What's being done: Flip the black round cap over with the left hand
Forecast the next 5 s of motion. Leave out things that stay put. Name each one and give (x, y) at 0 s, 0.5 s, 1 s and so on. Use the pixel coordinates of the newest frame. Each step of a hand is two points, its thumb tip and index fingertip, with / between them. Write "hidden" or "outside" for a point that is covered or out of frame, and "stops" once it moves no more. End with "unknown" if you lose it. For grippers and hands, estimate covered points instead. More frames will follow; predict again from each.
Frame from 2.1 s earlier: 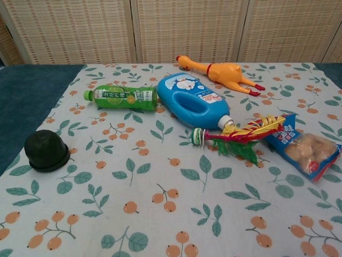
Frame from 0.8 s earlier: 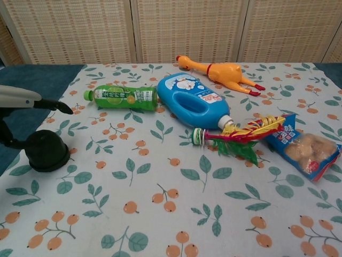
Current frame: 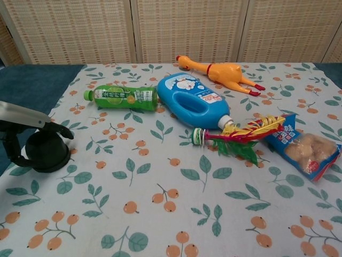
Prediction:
black round cap: (46, 150) (46, 150) (45, 152) (42, 153) (38, 150) (30, 117) (26, 92) (28, 85) (37, 122) (55, 102) (59, 141)
black round base tray: (51, 156) (51, 156) (49, 158) (46, 159) (43, 156) (35, 122) (33, 97) (35, 92) (45, 129) (66, 111) (67, 150)
left robot hand: (40, 164)/(73, 138) (38, 162)/(75, 138) (36, 166)/(71, 142) (32, 168)/(65, 148) (29, 165)/(62, 143) (20, 132)/(55, 107) (16, 107)/(52, 81) (19, 100)/(55, 74) (29, 137)/(65, 114) (45, 118)/(89, 90) (51, 155)/(87, 132)

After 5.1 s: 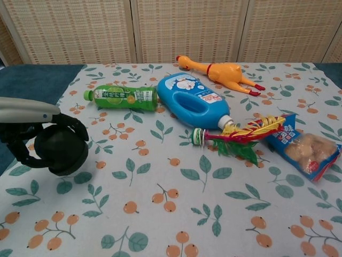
black round cap: (60, 149) (59, 152) (53, 157) (58, 155) (58, 155) (58, 155) (58, 155) (57, 156) (57, 156) (55, 157) (59, 151)
black round base tray: (67, 157) (65, 160) (59, 163) (62, 162) (62, 162) (62, 162) (62, 162) (62, 163) (61, 163) (59, 164) (64, 162)
left robot hand: (52, 163)/(87, 140) (52, 166)/(84, 145) (46, 171)/(77, 150) (46, 164)/(88, 134) (35, 158)/(78, 122) (27, 164)/(68, 126) (36, 164)/(71, 132) (41, 161)/(70, 138) (41, 162)/(69, 139) (38, 164)/(68, 140) (42, 157)/(72, 133)

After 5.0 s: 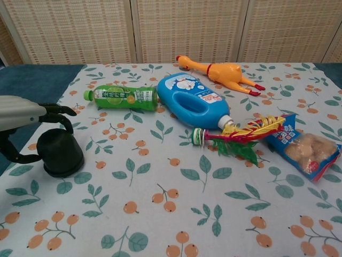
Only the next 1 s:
black round cap: (59, 151) (43, 123) (7, 141)
left robot hand: (42, 157)/(72, 133) (25, 131)/(56, 106) (0, 153)/(19, 125)

